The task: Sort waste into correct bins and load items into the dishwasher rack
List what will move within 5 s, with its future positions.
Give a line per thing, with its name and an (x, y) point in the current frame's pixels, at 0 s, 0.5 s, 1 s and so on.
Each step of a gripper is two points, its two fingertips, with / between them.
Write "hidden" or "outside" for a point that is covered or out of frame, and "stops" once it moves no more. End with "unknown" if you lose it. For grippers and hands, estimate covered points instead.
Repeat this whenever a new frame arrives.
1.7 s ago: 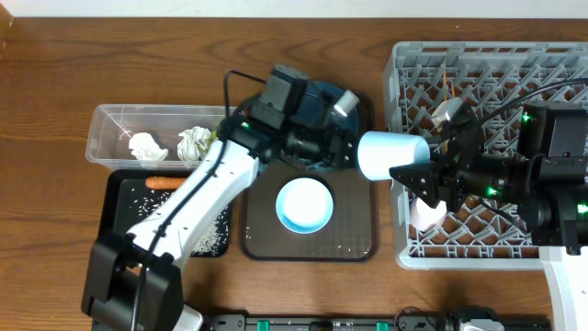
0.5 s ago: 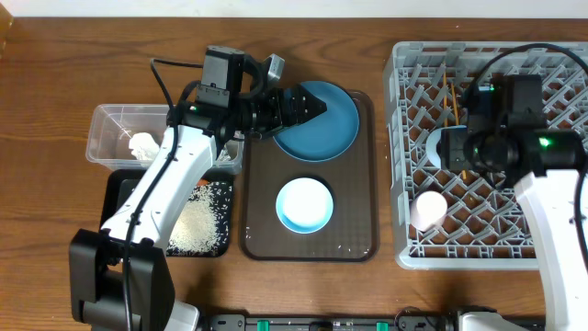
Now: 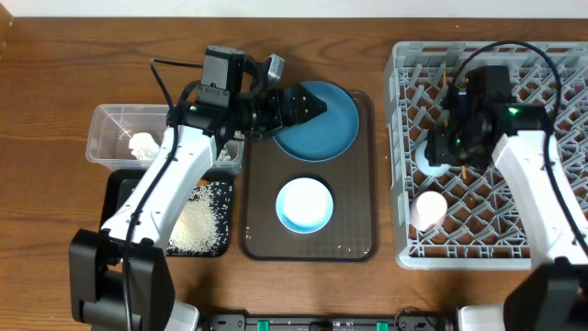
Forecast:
robot's left gripper: (296, 119)/(324, 106) (296, 119)/(324, 106) (296, 119)/(324, 106) (296, 119)/(324, 106) (289, 109)/(316, 91) (180, 104)/(188, 71) (146, 125)/(147, 89) stops
robot's right gripper: (428, 153)/(455, 153) (423, 158)/(450, 157) (421, 155)/(458, 155) (414, 167)/(449, 167) (372, 185)/(402, 175) (306, 202)/(330, 181) (272, 233)/(291, 209) (272, 234)/(285, 218) (278, 233)/(289, 221) (282, 234)/(291, 223) (285, 233)/(292, 226)

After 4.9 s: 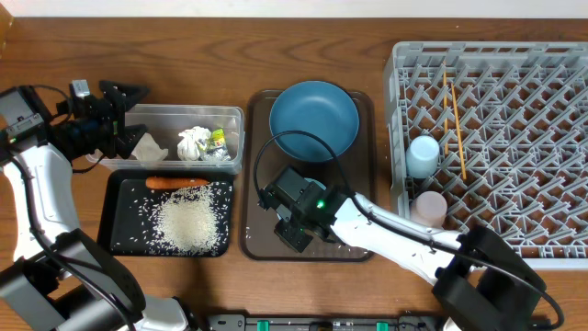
small light blue bowl: (304, 205) (300, 207) (295, 210) (290, 212) (372, 135) (453, 57) (447, 64) (441, 71) (444, 78) (451, 86) (446, 93)
robot's right gripper: (284, 234)/(292, 225) (290, 232)/(292, 230) (291, 230)/(291, 230) (273, 228)/(273, 228) (332, 140)/(332, 140) (449, 67)/(449, 67) (443, 70)/(443, 70) (437, 80)/(437, 80) (452, 85)/(452, 85) (478, 98)/(481, 102) (485, 99)/(493, 106)

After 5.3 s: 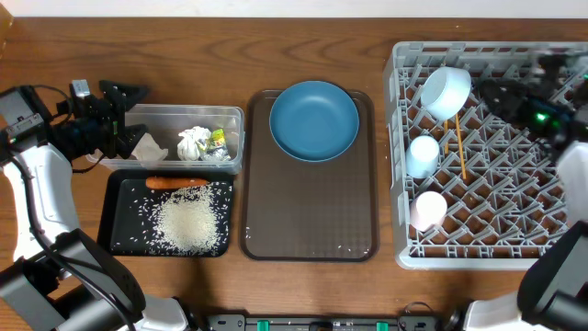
small light blue bowl: (446, 93) (450, 98) (453, 101) stops
robot's right gripper: (472, 82)/(478, 83) (439, 92)/(439, 92) (450, 97)/(454, 97) (405, 78)/(421, 74) (299, 135)/(318, 120) (288, 156)/(305, 140) (293, 157)/(310, 140) (321, 137)/(340, 129) (350, 125)/(365, 122) (350, 126)/(364, 124) (348, 132)/(361, 131)

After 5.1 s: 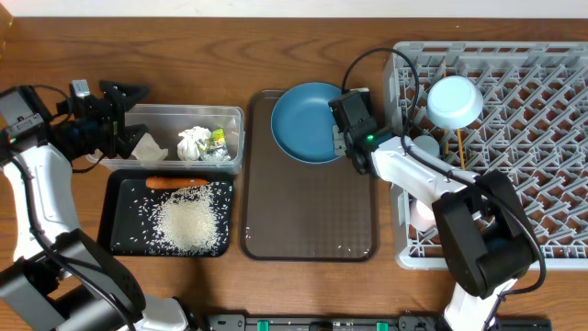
dark blue plate: (315, 123) (312, 124) (311, 129) (318, 120) (339, 112) (402, 118) (476, 127) (549, 137) hidden hidden (577, 186)
robot's right gripper: (348, 130)/(360, 129) (353, 128)/(355, 128) (352, 120)/(352, 120) (360, 105)/(360, 105) (387, 98)/(387, 98) (483, 115)/(483, 115) (577, 134)/(577, 134) outside outside outside outside

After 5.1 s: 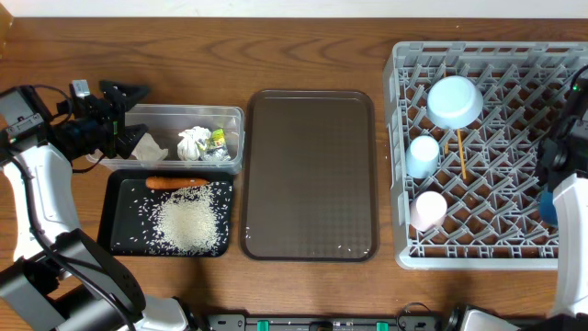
dark blue plate: (577, 186) hidden hidden hidden hidden hidden (568, 174) (532, 183) stops
robot's right gripper: outside outside outside outside outside outside (561, 128)/(585, 107) (510, 115)/(533, 89) (493, 106)/(528, 84) (448, 90)/(504, 82) (426, 96)/(475, 89)

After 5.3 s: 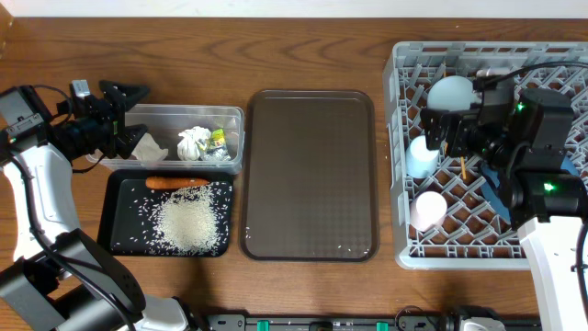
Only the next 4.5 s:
robot's left gripper: (146, 125)/(147, 89) (146, 125)/(148, 89) (146, 125)/(147, 89) (146, 125)/(148, 89) (146, 125)/(148, 89) (146, 125)/(148, 89) (146, 125)/(148, 89) (146, 125)/(148, 89) (146, 125)/(147, 89) (132, 110)/(141, 79)
robot's right gripper: (421, 115)/(468, 111) (419, 135)/(465, 133) (448, 165)/(507, 157) (434, 192)/(488, 183) (437, 181)/(490, 176) (429, 189)/(480, 187) stops

